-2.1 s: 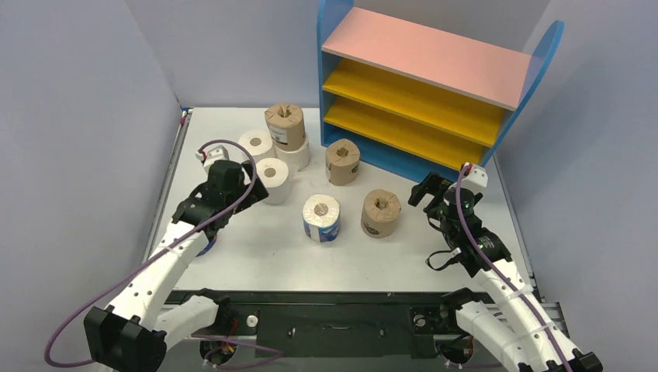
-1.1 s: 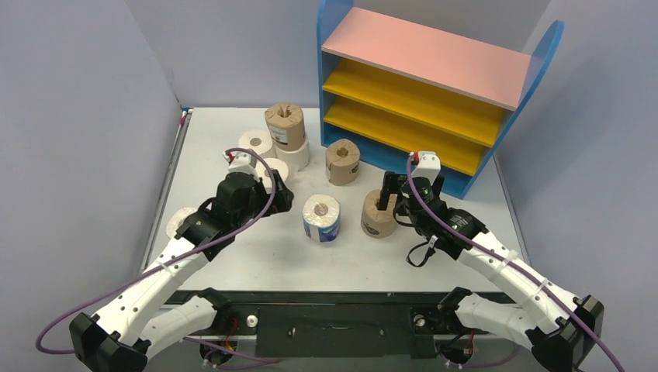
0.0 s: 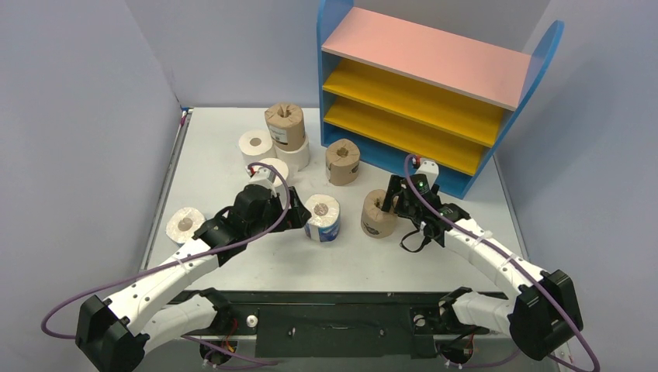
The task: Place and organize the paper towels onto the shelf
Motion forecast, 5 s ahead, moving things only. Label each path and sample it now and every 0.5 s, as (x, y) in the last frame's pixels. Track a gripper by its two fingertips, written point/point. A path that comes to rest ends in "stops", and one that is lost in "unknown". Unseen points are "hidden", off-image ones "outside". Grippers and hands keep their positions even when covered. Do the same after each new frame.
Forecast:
brown paper-wrapped roll: (380, 214) (380, 214) (381, 214) (383, 215) (383, 216) (383, 216) (384, 215) (386, 215) (397, 195) (414, 153) (426, 120)
robot's left gripper: (285, 216)/(311, 213) (285, 217)/(311, 214) (285, 218)/(311, 216) (285, 219)/(311, 216) (285, 219)/(311, 216) (286, 219)/(311, 216) (286, 220)/(312, 217) (286, 215)/(312, 211) (292, 181)/(318, 177) (297, 133)/(323, 129) (337, 99)/(363, 112)
robot's right gripper: (385, 200)/(408, 206) (385, 203)/(405, 207) (384, 206)/(399, 209) (387, 207)/(398, 209) (389, 203)/(403, 205) (390, 202)/(404, 205) (388, 206)/(400, 208) (391, 208)/(398, 209) (403, 194)/(410, 195) (430, 149)/(438, 150) (439, 101)/(447, 103)

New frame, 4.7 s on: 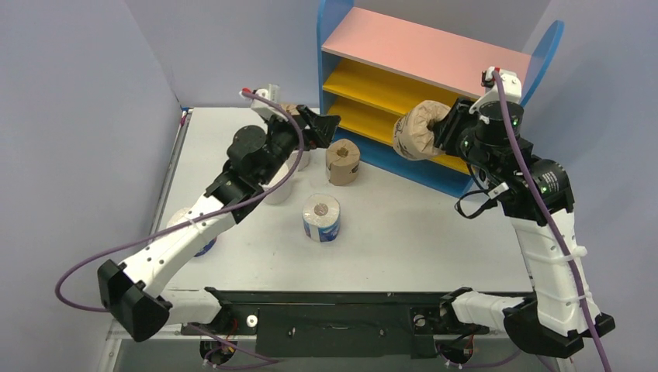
brown paper-wrapped roll: (423, 130) (428, 110) (434, 90) (436, 79) (437, 73) (433, 71) (430, 70) (431, 68) (429, 66) (432, 66) (434, 64)
robot's left gripper: (313, 114)/(340, 115) (359, 98)/(381, 122) (381, 87)/(403, 117) (400, 80)/(421, 114) (407, 72)/(431, 106) (405, 68)/(432, 100) (413, 63)/(439, 96) (413, 61)/(439, 93) stops
robot's right gripper: (435, 125)/(443, 127) (440, 95)/(448, 97) (452, 84)/(460, 88) (453, 77)/(460, 80) (451, 69)/(458, 73) (449, 68)/(456, 73) (443, 67)/(450, 72) (445, 64)/(452, 69) (443, 61)/(451, 66) (440, 54)/(451, 62) (435, 46)/(452, 60)

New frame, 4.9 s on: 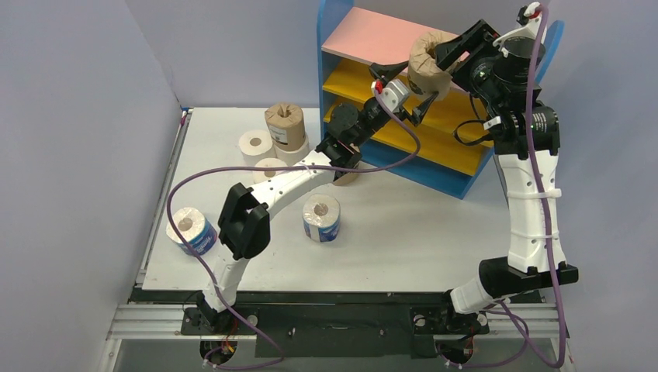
brown paper-wrapped roll: (434, 65) (437, 60) (436, 53) (431, 48) (427, 44) (428, 43) (430, 44) (430, 44) (430, 44) (429, 41) (426, 36)
robot's left gripper: (413, 61)/(439, 90) (415, 57)/(441, 82) (415, 50)/(441, 73) (407, 45)/(434, 66) (397, 41)/(426, 61) (403, 44)/(431, 65) (384, 62)/(416, 84) (312, 126)/(341, 129) (283, 174)/(308, 178) (277, 198)/(300, 204) (280, 201)/(305, 207)
robot's right gripper: (435, 46)/(451, 60) (436, 48)/(454, 66) (449, 68)/(465, 86) (455, 76)/(469, 93) (450, 74)/(465, 91) (450, 74)/(465, 91) (443, 76)/(461, 91) (432, 81)/(461, 92) (416, 80)/(447, 87) (417, 64)/(446, 72) (410, 51)/(438, 59)

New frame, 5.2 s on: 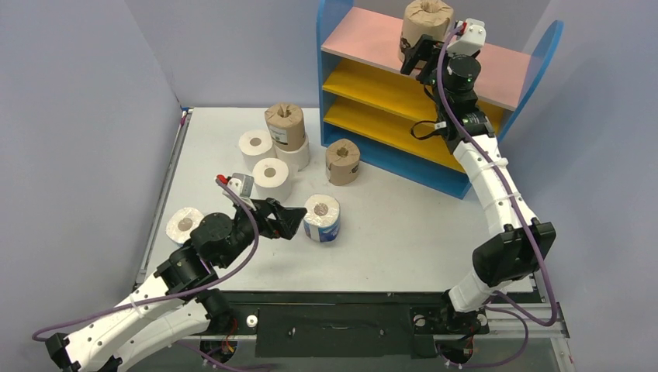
brown paper-wrapped roll: (425, 34) (419, 31) (418, 30) (416, 27) (402, 21) (402, 21) (402, 21) (400, 20) (388, 19) (382, 17) (382, 17)
robot's right gripper: (408, 48)/(436, 55) (404, 45)/(430, 52) (424, 33)/(449, 45) (407, 32)/(429, 43) (386, 27)/(410, 35) (410, 22)/(427, 32) outside/(441, 6) (430, 4)/(431, 14) (412, 6)/(414, 16) (407, 9)/(409, 20) outside/(425, 1)

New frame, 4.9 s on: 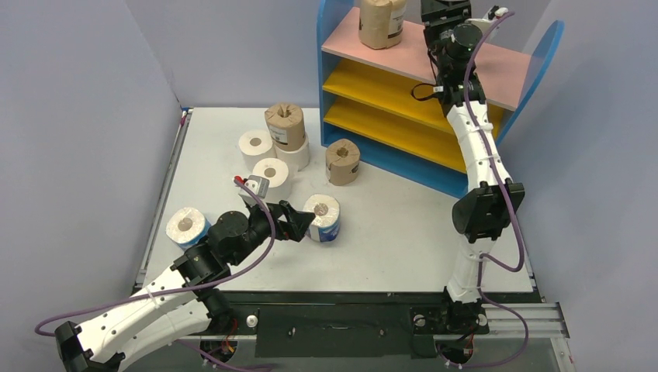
brown paper-wrapped roll: (382, 17) (382, 17) (377, 17) (361, 18) stops
robot's left gripper: (291, 206)/(315, 213) (291, 206)/(315, 213) (290, 206)/(315, 213) (290, 206)/(315, 213) (290, 205)/(314, 212) (287, 206)/(312, 212) (272, 207)/(298, 205) (273, 210)/(300, 203) (271, 220)/(296, 212) stops
robot's right gripper: outside/(423, 8) outside/(411, 12) (399, 0)/(401, 13) (381, 3)/(383, 15) (380, 3)/(382, 15) (409, 6)/(414, 26) (409, 87)/(427, 102) (361, 164)/(389, 169) (347, 155)/(371, 164) (342, 151)/(363, 160) (342, 154)/(360, 162)

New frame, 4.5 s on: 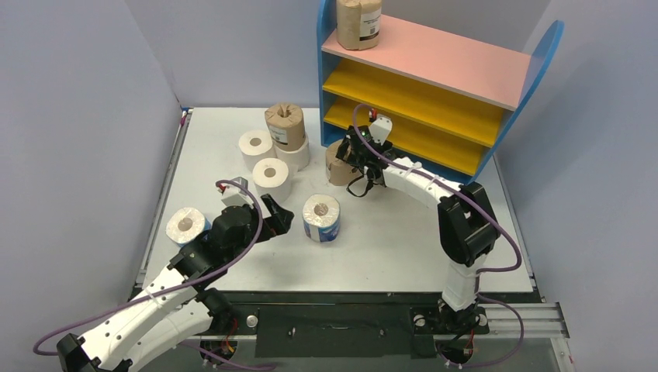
brown paper-wrapped roll: (342, 162) (349, 171) (357, 179) (364, 188) (372, 206) (376, 217) (376, 217) (375, 217) (376, 217) (382, 201) (388, 169)
robot's left gripper: (268, 220)/(293, 213) (267, 221)/(293, 215) (267, 222)/(293, 216) (272, 223)/(298, 216) (282, 224)/(307, 217) (281, 220)/(306, 214) (279, 216)/(304, 210) (279, 218)/(303, 213) (279, 219)/(303, 214) (280, 216)/(304, 213) (291, 168)/(315, 170)
robot's right gripper: (342, 151)/(363, 160) (343, 154)/(360, 161) (347, 157)/(354, 160) (369, 180)/(375, 182) (379, 209)/(386, 210) (369, 202)/(393, 201) (358, 209)/(378, 204) (357, 216)/(372, 211) (361, 216)/(372, 212) (370, 216)/(376, 213) (390, 142)/(397, 140)

